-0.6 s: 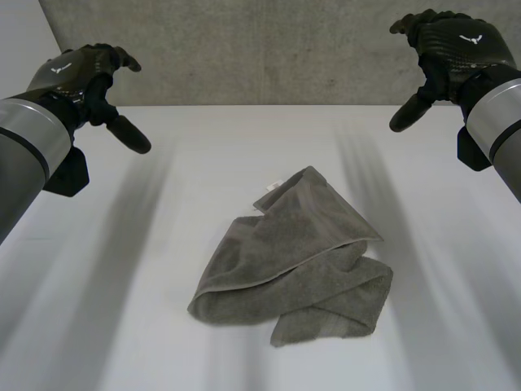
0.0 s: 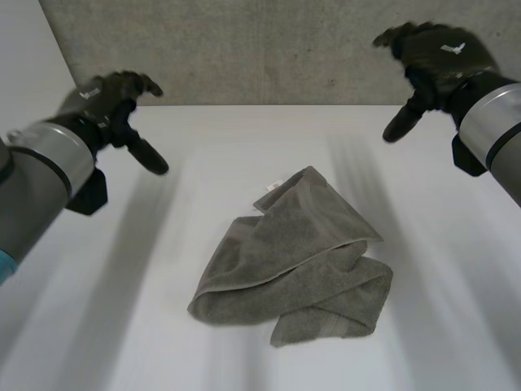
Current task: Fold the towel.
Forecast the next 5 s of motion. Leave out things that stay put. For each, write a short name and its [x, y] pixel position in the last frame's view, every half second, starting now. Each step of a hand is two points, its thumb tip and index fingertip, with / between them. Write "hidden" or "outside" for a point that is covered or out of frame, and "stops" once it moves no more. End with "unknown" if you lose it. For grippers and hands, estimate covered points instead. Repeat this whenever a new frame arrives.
gray towel: [298, 262] [298, 261] [298, 260] [289, 250] [273, 234] [270, 241] [280, 241] [292, 238] [291, 238] [283, 240] [278, 240]
left robot hand: [164, 171]/[160, 94] [183, 203]/[183, 147] [201, 236]/[206, 200] [209, 251]/[219, 222] [211, 255]/[226, 224] [205, 276]/[219, 224] [194, 267]/[204, 225] [183, 250]/[187, 227] [181, 250]/[185, 219] [186, 262]/[192, 206] [212, 306]/[225, 255]
right robot hand: [388, 138]/[375, 43] [341, 182]/[329, 119] [295, 227]/[284, 195] [303, 228]/[290, 210] [346, 201]/[332, 186] [365, 240]/[340, 212] [381, 243]/[357, 217] [398, 232]/[379, 213] [404, 231]/[386, 214] [402, 235]/[383, 217] [398, 239]/[380, 221]

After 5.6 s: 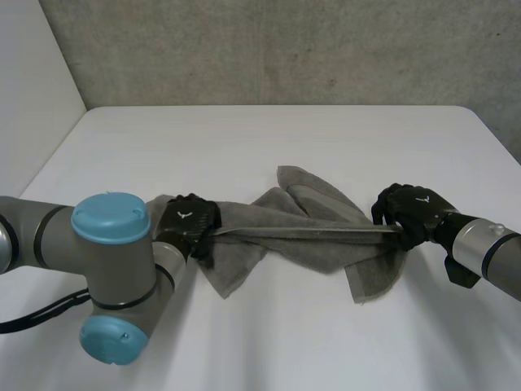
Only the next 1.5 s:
left robot hand: [208, 259]/[216, 229] [179, 235]/[187, 212] [168, 237]/[175, 220] [168, 248]/[176, 231]
right robot hand: [396, 241]/[378, 224] [400, 240]/[381, 221] [397, 246]/[377, 226] [392, 253]/[372, 234]

